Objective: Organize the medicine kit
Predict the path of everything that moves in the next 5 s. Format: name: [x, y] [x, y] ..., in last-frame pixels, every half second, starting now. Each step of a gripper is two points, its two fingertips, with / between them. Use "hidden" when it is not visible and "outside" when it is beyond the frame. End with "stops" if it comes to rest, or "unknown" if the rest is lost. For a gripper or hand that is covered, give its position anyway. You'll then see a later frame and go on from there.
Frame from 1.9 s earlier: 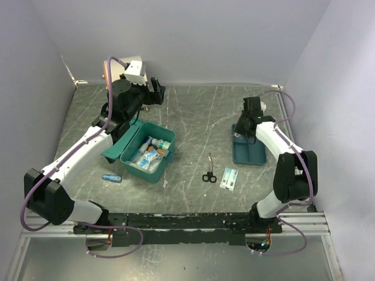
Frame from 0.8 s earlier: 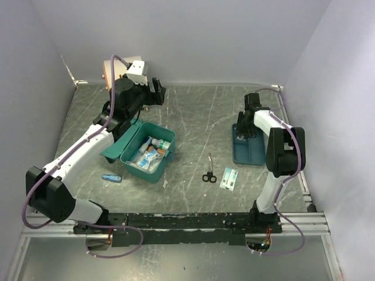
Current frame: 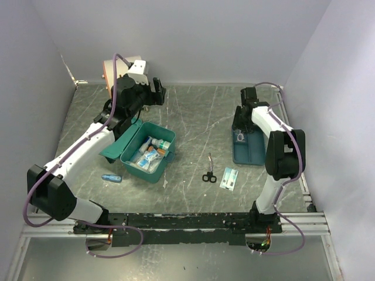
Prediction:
dark blue divided tray: [249, 145] [249, 145] [249, 145] [249, 145] [249, 145] [249, 145] [249, 145] [249, 145] [248, 145] [242, 146] [237, 147]
white and light blue flat packet: [229, 179] [229, 179] [229, 179] [229, 179] [229, 179] [228, 176] [230, 162] [236, 152] [240, 152] [232, 154] [228, 154]
robot's left gripper: [147, 86]/[165, 89] [130, 97]/[149, 99] [101, 131]/[120, 134] [104, 145]/[122, 147] [106, 145]/[123, 147] [105, 145]/[122, 147] [105, 145]/[122, 147] stops
robot's right gripper: [235, 130]/[241, 132] [225, 140]/[233, 143] [230, 165]/[238, 170] [225, 175]/[232, 177] [222, 174]/[229, 175] [224, 175]/[224, 175] [223, 165]/[224, 165] [233, 146]/[234, 146] [237, 148]/[238, 148] [227, 152]/[227, 152] [223, 148]/[227, 148]

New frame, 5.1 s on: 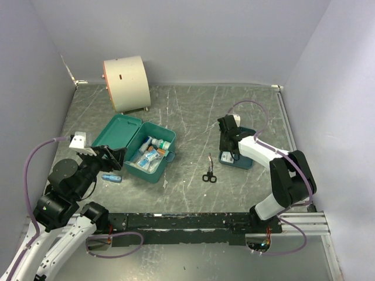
robot's right gripper: [224, 147]/[227, 147] [227, 149]/[229, 149] [225, 149]/[231, 151] [210, 154]/[218, 155] [208, 168]/[217, 169] [208, 169]/[215, 170] [209, 168]/[210, 168] [210, 162]/[211, 162] [205, 162]/[210, 163] [204, 161]/[208, 161] [205, 158]/[207, 159]

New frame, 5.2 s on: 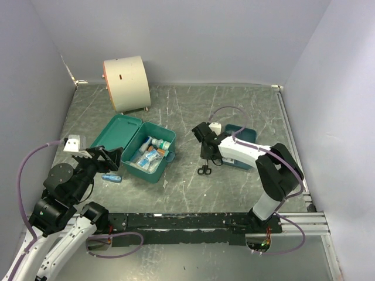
black-handled scissors: [206, 163] [206, 164] [206, 164] [208, 162] [221, 155] [246, 150] [245, 152] [242, 154] stops
robot's right gripper: [207, 156]/[208, 157] [205, 154]/[209, 155] [206, 156]/[210, 157] [208, 155]/[209, 156] [218, 148]/[220, 148] [254, 139]/[255, 140] [250, 142]/[252, 142] [242, 144]/[245, 145] [241, 144]/[247, 146] [234, 147]/[239, 150] [235, 149]/[238, 150]

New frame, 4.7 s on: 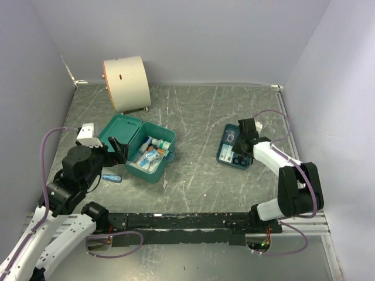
teal medicine box with hinged lid: [139, 148] [139, 148] [139, 148] [139, 148] [140, 148] [146, 150] [150, 151] [152, 151] stops
dark blue divided tray: [236, 147] [236, 147] [237, 146] [239, 147] [239, 148] [240, 148] [239, 142] [239, 134] [212, 128] [184, 129] [174, 138]
small clear bag with white ring: [230, 137] [230, 137] [232, 136] [233, 137] [233, 138] [234, 137] [233, 131] [230, 124] [202, 120] [174, 122] [164, 131]
white and light blue flat packet: [227, 153] [227, 153] [229, 153] [230, 154] [230, 155] [231, 155] [230, 150] [229, 143] [204, 139] [177, 141] [168, 149]
black-handled scissors: [241, 154] [242, 154] [244, 154] [245, 156] [245, 156] [245, 156] [245, 151] [245, 143] [221, 137] [194, 137] [185, 145]
robot's left gripper: [107, 146]/[127, 144] [107, 146]/[127, 144] [111, 147]/[130, 144] [122, 141]/[141, 142] [127, 143]/[142, 144] [138, 148]/[148, 149] [148, 152]/[157, 153] [139, 144]/[151, 146] [106, 141]/[121, 140] [94, 146]/[110, 143] [95, 146]/[112, 143]
robot's right gripper: [235, 150]/[238, 151] [236, 148]/[238, 149] [237, 149]/[238, 149] [239, 149]/[240, 149] [239, 149]/[239, 150] [239, 150]/[240, 150] [241, 150]/[242, 150] [241, 140]/[242, 140] [210, 130]/[211, 130] [178, 134]/[179, 133] [174, 141]/[175, 141]

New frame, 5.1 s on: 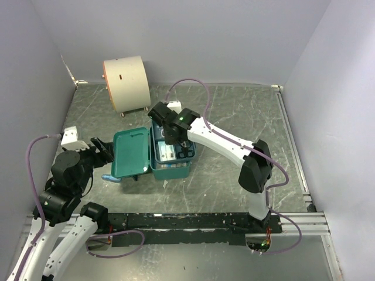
white and light blue flat packet: [166, 150] [162, 155] stops
black-handled scissors: [183, 146] [180, 151] [179, 153] stops
robot's left gripper: [95, 146]/[112, 143] [95, 146]/[111, 143] [94, 146]/[111, 143] [93, 147]/[110, 143] [93, 147]/[110, 143] [93, 147]/[110, 143] [95, 147]/[112, 143] [102, 147]/[122, 142] [103, 150]/[119, 142] [107, 162]/[116, 155] [110, 160]/[113, 158]
robot's right gripper: [174, 142]/[174, 142] [169, 145]/[170, 145] [170, 148]/[171, 148] [168, 147]/[169, 146] [170, 147]/[170, 147] [170, 149]/[170, 149] [169, 149]/[171, 148] [169, 137]/[178, 137] [192, 138]/[199, 138] [206, 134]/[211, 135] [205, 136]/[210, 136]

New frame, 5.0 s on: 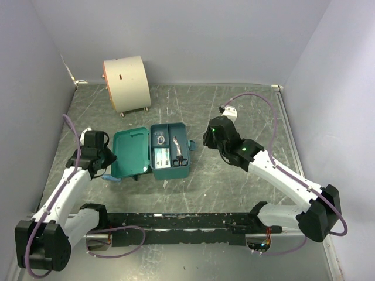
teal medicine box with hinged lid: [153, 152] [153, 150] [154, 148] [156, 146] [161, 146] [165, 145] [172, 146] [177, 147] stops
dark blue divided tray: [170, 146] [171, 145] [173, 144] [176, 143] [178, 144] [180, 144] [180, 145] [180, 145] hidden hidden hidden
small clear bag with white ring: [161, 139] [162, 138] [164, 137] [167, 137] [169, 137] [172, 137] [172, 138] [172, 138] hidden hidden hidden
white and light blue flat packet: [162, 157] [163, 157] [166, 156] [169, 155] [170, 155] [172, 156] [173, 156] [173, 156] hidden hidden hidden
black-handled scissors: [179, 154] [180, 153] [182, 152] [185, 152] [187, 152] [189, 152] [189, 152] [189, 152] hidden hidden hidden
robot's left gripper: [110, 160]/[113, 157] [111, 154]/[111, 154] [113, 147]/[113, 147] [116, 141]/[116, 141] [123, 138]/[123, 138] [130, 133]/[134, 133] [139, 131]/[143, 132] [167, 139]/[170, 142] [171, 141]/[176, 143] [154, 143]/[165, 143] [155, 142]/[161, 142]
robot's right gripper: [205, 136]/[210, 136] [204, 138]/[209, 139] [203, 144]/[208, 144] [201, 151]/[206, 151] [198, 160]/[204, 160] [199, 160]/[204, 160] [199, 160]/[204, 161] [198, 159]/[204, 160] [201, 153]/[206, 154] [197, 145]/[204, 145] [190, 147]/[192, 147]

